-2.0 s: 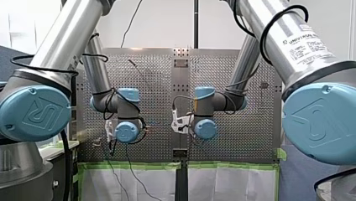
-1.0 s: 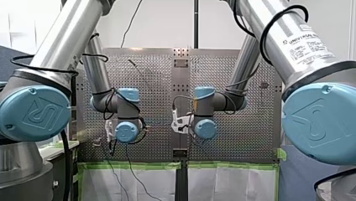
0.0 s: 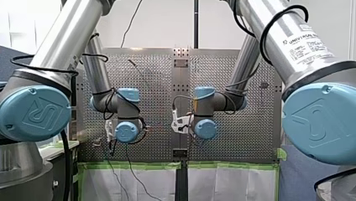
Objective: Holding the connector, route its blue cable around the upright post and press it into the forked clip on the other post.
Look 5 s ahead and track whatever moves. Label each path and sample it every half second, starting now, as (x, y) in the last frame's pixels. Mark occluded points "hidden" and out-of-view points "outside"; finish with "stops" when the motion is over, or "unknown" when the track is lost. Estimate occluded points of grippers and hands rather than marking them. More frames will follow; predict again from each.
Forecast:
thin blue cable with connector: (131, 169) (131, 169) (131, 169) (131, 169) (131, 169) (127, 173) (126, 174) (127, 175) (129, 174) (137, 166) (143, 155)
robot's left gripper: (140, 123) (140, 123) (140, 123) (140, 123) (140, 123) (140, 132) (139, 133) (139, 133) (143, 129) (144, 115) (141, 99)
robot's right gripper: (191, 118) (191, 118) (191, 118) (191, 118) (191, 118) (191, 118) (192, 120) (193, 136) (192, 134) (187, 113) (183, 92)

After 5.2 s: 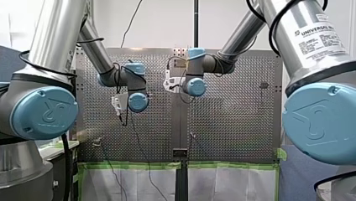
thin blue cable with connector: (144, 150) (131, 143) (125, 137) (127, 128) (124, 123) (106, 123) (110, 127) (133, 129) (137, 130) stops
robot's left gripper: (139, 94) (132, 80) (123, 61) (114, 43) (108, 35) (104, 44) (111, 52) (119, 68) (124, 77) (120, 74) (124, 74)
robot's right gripper: (180, 84) (174, 74) (171, 66) (165, 54) (166, 41) (166, 48) (164, 55) (166, 61) (169, 74) (170, 76) (171, 78)

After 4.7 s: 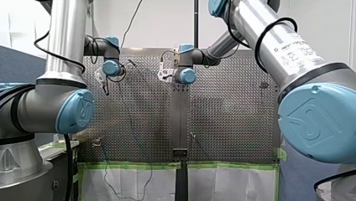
thin blue cable with connector: (135, 130) (138, 129) (141, 128) (142, 126) (142, 124) (142, 121) (137, 118) (140, 117) stops
robot's left gripper: (120, 71) (126, 78) stops
robot's right gripper: (170, 76) (172, 82) (179, 91) (187, 98) (198, 106) (210, 112) (224, 121) (227, 141) (230, 162) (228, 169) (225, 160)

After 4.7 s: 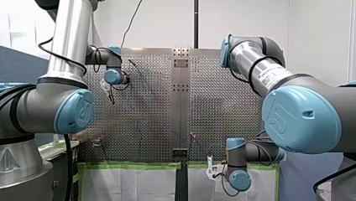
robot's left gripper: (126, 79) (126, 79) (125, 80) (122, 84) (112, 83) (110, 68) (110, 47) (114, 23) (119, 27) (121, 56) (120, 53)
robot's right gripper: (226, 167) (224, 154) (231, 150) (231, 150) (228, 151) stops

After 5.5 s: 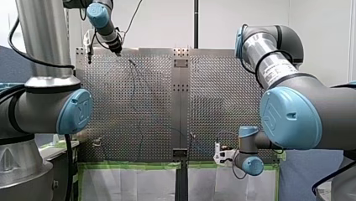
robot's left gripper: (118, 51) (122, 52) (129, 64) (132, 77) (132, 72) (141, 69) (143, 62) (141, 58) (139, 69) (137, 61) (134, 63)

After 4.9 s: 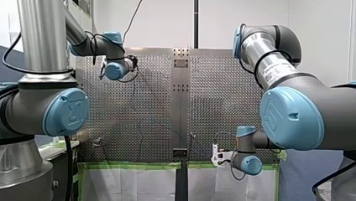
thin blue cable with connector: (142, 119) (142, 119) (142, 119) (141, 119) (141, 119) (140, 119) (140, 119) (140, 121) (140, 123) (141, 126) (142, 128)
robot's left gripper: (134, 61) (135, 69) (136, 65) (138, 65) (138, 65) (140, 65) (140, 68) (143, 77) (146, 88) (149, 106) (151, 113)

